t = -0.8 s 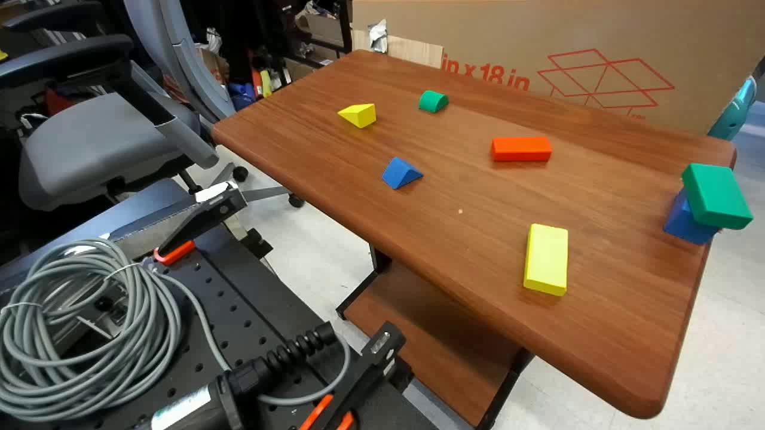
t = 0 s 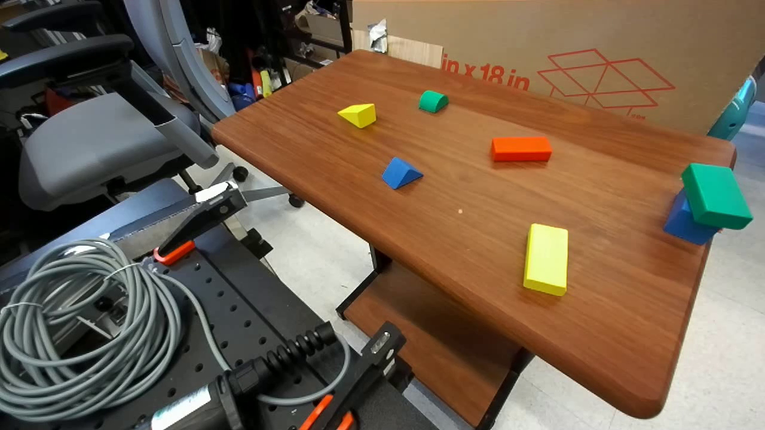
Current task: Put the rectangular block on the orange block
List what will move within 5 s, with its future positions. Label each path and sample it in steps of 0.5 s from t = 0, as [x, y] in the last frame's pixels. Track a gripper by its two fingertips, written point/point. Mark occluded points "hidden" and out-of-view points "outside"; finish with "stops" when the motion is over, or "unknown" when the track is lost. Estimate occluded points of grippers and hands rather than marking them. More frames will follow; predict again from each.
yellow wedge block: [360, 115] [360, 115] [360, 115] [360, 115] [360, 115] [360, 115] [360, 115] [362, 114] [366, 111] [363, 104] [392, 81]
gripper: outside outside outside outside [351, 8]/[271, 26] [387, 67]/[324, 83] [382, 95]/[330, 111] [382, 112]/[352, 120] [378, 112]/[359, 116] [371, 103]/[351, 106] [392, 76]/[369, 75]

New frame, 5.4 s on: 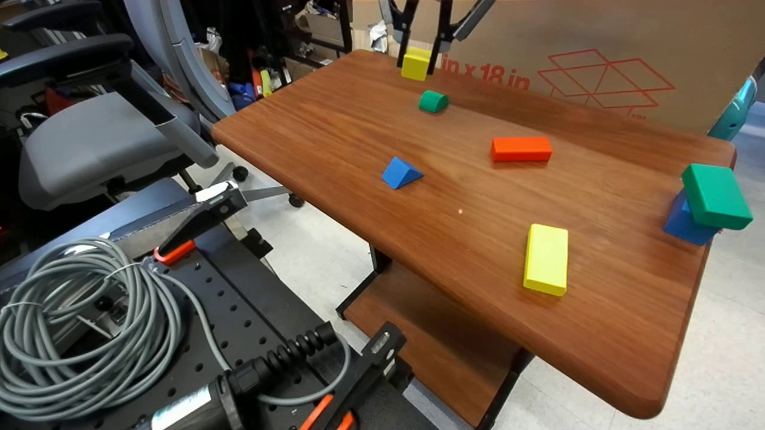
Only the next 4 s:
yellow wedge block: [416, 63] [470, 72] [491, 89] [509, 106] [521, 120] [514, 127] [508, 134] stops
gripper: [428, 73]/[403, 67] [480, 87]/[456, 77] [505, 111]/[482, 98] [522, 130]/[499, 115] [528, 136]/[507, 122] [524, 148]/[504, 134] [513, 147]/[487, 129] [528, 106]/[469, 77] [489, 50]/[424, 35]

